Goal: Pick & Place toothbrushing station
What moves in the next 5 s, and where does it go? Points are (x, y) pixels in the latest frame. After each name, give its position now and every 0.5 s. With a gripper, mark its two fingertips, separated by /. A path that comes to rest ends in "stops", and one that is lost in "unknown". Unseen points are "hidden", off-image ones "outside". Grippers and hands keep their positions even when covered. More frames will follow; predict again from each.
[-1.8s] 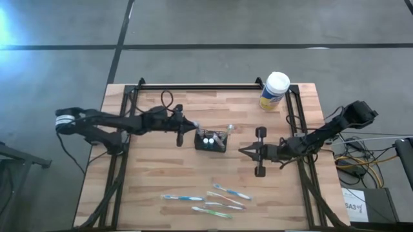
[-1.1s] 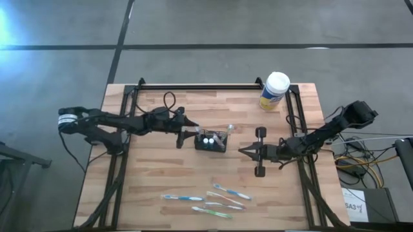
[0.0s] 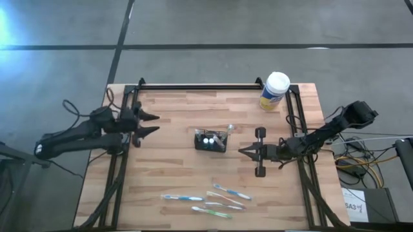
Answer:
blue and white toothbrush: (232, 192) (232, 192) (232, 192) (232, 192) (232, 192) (232, 192) (232, 192) (230, 189) (221, 176) (215, 166) (211, 158)
robot's left gripper: (161, 118)/(162, 127) (164, 136)/(164, 137) (163, 140)/(163, 140) (164, 140)/(163, 140) (164, 140)/(164, 141) (164, 140)/(164, 141) (164, 141)/(164, 141) (164, 141)/(164, 141) (164, 141)/(164, 141) (162, 146)/(162, 146) (171, 141)/(171, 142)
robot's right gripper: (238, 150)/(238, 150) (237, 151)/(237, 151) (235, 151)/(235, 151) (224, 156)/(224, 156) (239, 175)/(239, 174) (233, 195)/(235, 187) (236, 199)/(238, 190) (238, 188)/(238, 187) (226, 175)/(226, 174) (208, 162)/(208, 161) (207, 156)/(207, 155)

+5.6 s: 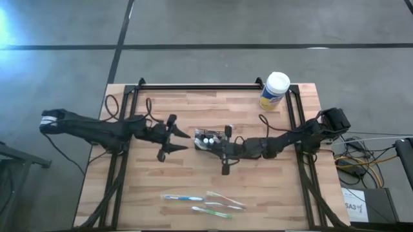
blue and white toothbrush: (205, 148) (205, 148) (205, 148) (201, 147) (193, 145) (185, 142) (186, 141) (193, 140) (198, 140) (200, 141) (201, 142)
robot's left gripper: (189, 136)/(187, 146) (203, 136)/(201, 146) (207, 143)/(204, 152) (206, 147)/(206, 148) (193, 142)/(193, 143) (187, 139)/(186, 140) (187, 142)/(187, 142) (198, 138)/(198, 138) (202, 137)/(202, 137) (205, 138)/(205, 139) (204, 138)/(205, 146)
robot's right gripper: (205, 148)/(205, 147) (205, 148)/(205, 147) (205, 148)/(205, 147) (205, 149)/(205, 148) (205, 150)/(206, 142) (209, 158)/(209, 150) (229, 154)/(229, 154) stops

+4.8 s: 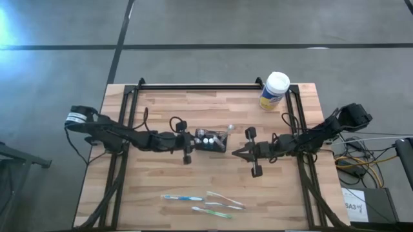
peach and white toothbrush: (225, 198) (225, 198) (225, 198) (225, 198) (225, 198) (225, 198) (225, 198) (225, 198) (225, 198) (224, 194) (222, 184)
robot's left gripper: (205, 139)/(206, 142) (198, 134)/(198, 147) (163, 129)/(162, 137) (159, 139)/(159, 139) (157, 135)/(157, 135) (160, 135)/(160, 135) stops
robot's right gripper: (232, 153)/(232, 153) (232, 153)/(232, 153) (232, 153)/(232, 153) (232, 142)/(232, 142) (242, 141)/(242, 141) (237, 151)/(237, 150) (229, 176)/(229, 176) (221, 198)/(223, 190) (225, 200)/(227, 190) (227, 193)/(228, 190) (221, 181)/(221, 181)

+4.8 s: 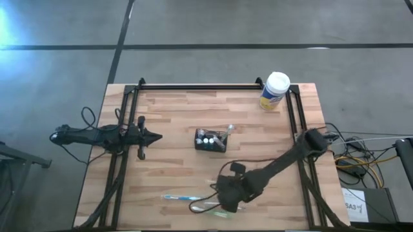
peach and white toothbrush: (222, 189) (222, 176) (221, 164) (220, 156) (218, 156) (218, 156) (218, 155) (216, 154) (204, 154) (192, 153) (181, 152)
robot's left gripper: (161, 137)/(161, 138) (161, 137)/(161, 137) (163, 138)/(162, 142) (170, 129)/(168, 140) (200, 133)/(199, 145) (215, 138)/(214, 151) (219, 141)/(217, 154) (218, 148)/(218, 149) (215, 149)/(215, 150) (197, 152)/(197, 152) (179, 148)/(179, 149)
robot's right gripper: (225, 187)/(226, 187) (224, 168)/(224, 168) (221, 157)/(221, 157) (220, 154)/(220, 154) (218, 153)/(218, 153) (218, 153)/(218, 152) (218, 151)/(218, 151) (218, 151)/(218, 151) (218, 151)/(218, 147) (218, 150)/(220, 143) (230, 153)/(230, 151)

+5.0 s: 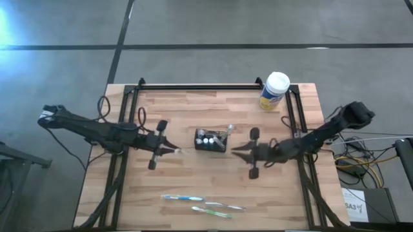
peach and white toothbrush: (181, 152) (179, 153) (185, 146) (191, 141) (198, 140) stops
robot's left gripper: (179, 148)/(179, 149) (179, 151)/(179, 151) (188, 142)/(188, 142) (193, 136)/(193, 137) (202, 136)/(202, 136) (204, 136)/(204, 136) (204, 136)/(204, 140) (202, 133)/(201, 145) (181, 125)/(179, 140) (161, 131)/(161, 133) (160, 133)/(160, 133)
robot's right gripper: (230, 153)/(230, 151) (241, 150)/(241, 149) (240, 150)/(240, 150) (240, 150)/(240, 150) (239, 150)/(239, 150) (239, 150)/(239, 150) (239, 151)/(239, 151) (239, 151)/(239, 151) (239, 151)/(239, 151) (238, 152)/(238, 152) (232, 165)/(232, 165)

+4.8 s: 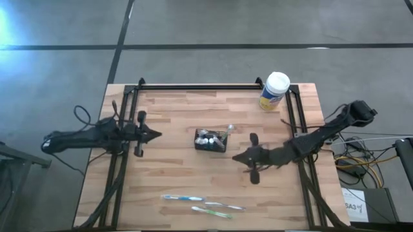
gray and white toothbrush: (224, 206) (224, 206) (224, 206) (224, 206) (223, 202) (214, 192) (204, 180) (198, 168) (196, 160) (196, 158) (197, 157)
robot's left gripper: (162, 134)/(162, 135) (158, 134)/(158, 134) (158, 134)/(157, 134) (158, 134)/(157, 134) (158, 134)/(158, 134) (158, 134)/(158, 134) (165, 140)/(164, 143) (172, 139)/(169, 149) (189, 143)/(186, 154) (204, 152)/(198, 163) (207, 152)/(204, 159)
robot's right gripper: (232, 158)/(232, 158) (235, 185)/(235, 185) (228, 207)/(228, 202) (226, 211)/(227, 203) (226, 203)/(226, 202) (221, 191)/(221, 190) (200, 179)/(200, 179) (194, 167)/(194, 166) (197, 157)/(197, 157) stops

